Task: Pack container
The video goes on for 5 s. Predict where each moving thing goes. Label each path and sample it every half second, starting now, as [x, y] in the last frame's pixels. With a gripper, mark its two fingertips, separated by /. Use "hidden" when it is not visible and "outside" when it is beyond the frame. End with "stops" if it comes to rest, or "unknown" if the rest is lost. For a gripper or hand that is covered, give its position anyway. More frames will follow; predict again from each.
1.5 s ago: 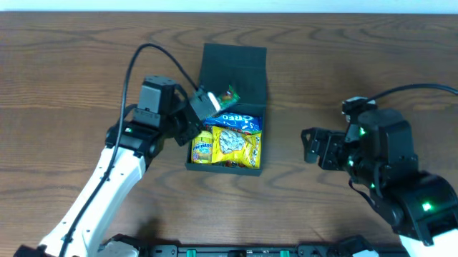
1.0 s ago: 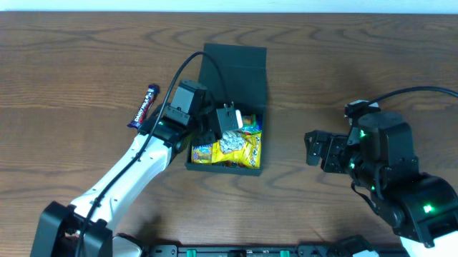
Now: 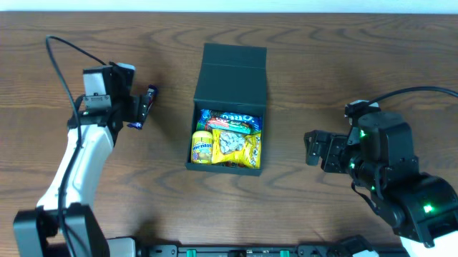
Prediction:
purple Dairy Milk bar: [144, 106] [144, 106] [144, 106] [150, 107] [182, 108] [213, 109] [227, 111] stops
left gripper: [145, 114]/[143, 97] [146, 114]/[142, 101] [147, 114]/[140, 104] [153, 114]/[145, 107] [179, 115]/[174, 106] [205, 116]/[203, 105] [212, 119]/[209, 106] [206, 122]/[200, 109] [178, 117]/[176, 101] [188, 104]/[188, 97] [194, 85]/[194, 81]
right gripper: [309, 163]/[306, 136] [309, 164]/[306, 136] [309, 164]/[306, 136] [309, 164]/[306, 136] [309, 165]/[307, 137] [310, 165]/[308, 137] [310, 159]/[310, 133] [303, 143]/[306, 119] [279, 113]/[280, 106] [269, 102]/[269, 98] [268, 97]/[268, 93]

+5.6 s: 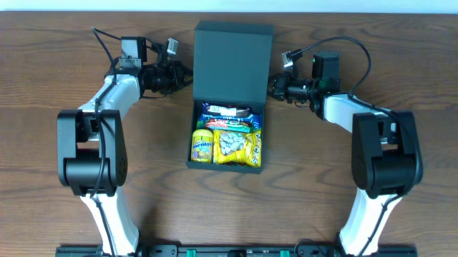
dark green box with hinged lid: [230, 98] [230, 106] [226, 136] [226, 136] [232, 136] stops
left gripper: [193, 77]/[193, 73] [186, 79]/[186, 69] [179, 100]/[179, 96] [181, 141]/[181, 137] [192, 149]/[192, 145] [177, 172]/[172, 166] [182, 208]/[158, 199] [186, 208]/[154, 199] [183, 186]/[149, 169] [187, 182]/[154, 163] [190, 182]/[158, 163]
right gripper: [268, 88]/[268, 83] [277, 79]/[278, 65] [286, 102]/[286, 99] [280, 137]/[280, 133] [272, 139]/[272, 136] [307, 176]/[310, 171] [311, 216]/[326, 213] [302, 222]/[306, 218] [302, 222]/[306, 218] [302, 222]/[306, 218] [305, 216]/[318, 213]

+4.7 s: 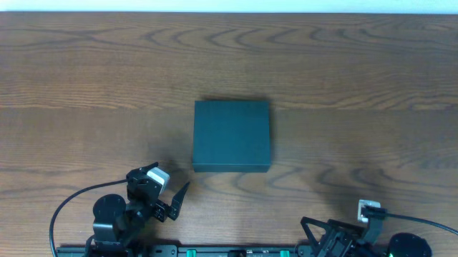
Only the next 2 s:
right gripper: [302, 222]/[306, 218] [307, 210]/[330, 210] [304, 200]/[332, 198] [297, 191]/[323, 186] [294, 192]/[320, 185]

